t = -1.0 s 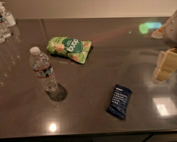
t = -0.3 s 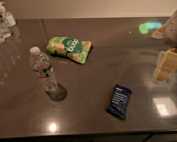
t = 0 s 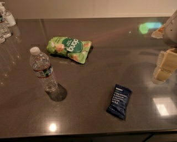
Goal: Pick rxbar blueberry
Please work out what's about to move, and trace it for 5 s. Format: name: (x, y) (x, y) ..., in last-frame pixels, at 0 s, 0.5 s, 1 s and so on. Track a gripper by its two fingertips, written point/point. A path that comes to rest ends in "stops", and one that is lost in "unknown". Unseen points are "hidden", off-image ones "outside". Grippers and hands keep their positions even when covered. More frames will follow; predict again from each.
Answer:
robot gripper: (152, 36)/(155, 83) (141, 45)/(151, 92) (129, 58)/(145, 106) (122, 65)/(141, 113) (117, 69)/(138, 115) (118, 71)/(137, 114) (116, 74)/(135, 115) (114, 78)/(131, 116) (112, 83)/(128, 117) (113, 89)/(122, 108) (115, 89)/(120, 104)

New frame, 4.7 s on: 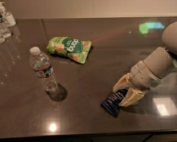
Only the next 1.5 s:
dark blue RXBAR blueberry bar: (118, 101) (118, 99) (119, 95) (119, 85)
robot gripper: (114, 91)/(119, 105) (115, 89)/(121, 103) (116, 85)/(121, 100) (118, 76)/(122, 90)

